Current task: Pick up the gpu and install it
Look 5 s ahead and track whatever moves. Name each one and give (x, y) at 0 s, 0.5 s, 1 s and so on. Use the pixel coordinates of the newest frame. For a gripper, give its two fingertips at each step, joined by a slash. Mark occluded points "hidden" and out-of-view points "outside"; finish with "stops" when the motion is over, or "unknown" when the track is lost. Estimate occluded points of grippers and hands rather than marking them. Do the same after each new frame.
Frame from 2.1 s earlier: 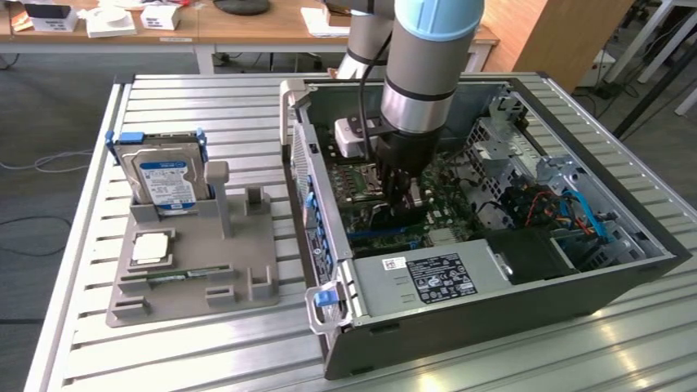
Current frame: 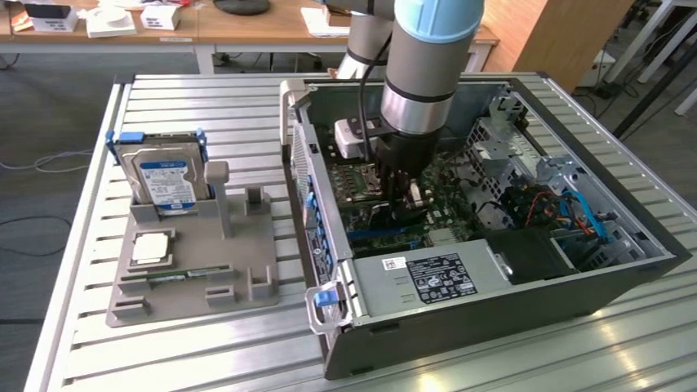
gripper: (385, 207)/(393, 223) (386, 207)/(393, 223) (387, 202)/(394, 218) (389, 196)/(397, 211) (392, 188)/(399, 204) (394, 179)/(402, 195) (396, 175)/(404, 191) (396, 175)/(404, 191) (396, 175)/(404, 191) (397, 177)/(403, 189) (399, 182)/(400, 184)

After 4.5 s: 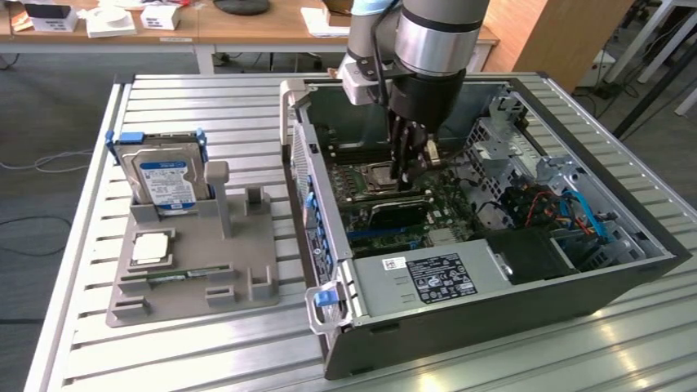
gripper: (397, 177)/(403, 189) (399, 182)/(400, 184) (400, 183)/(400, 183) (400, 183)/(400, 183) (398, 183)/(398, 183) (392, 185)/(392, 185) (383, 186)/(383, 187) (378, 188)/(378, 188) (373, 189)/(373, 189) stops

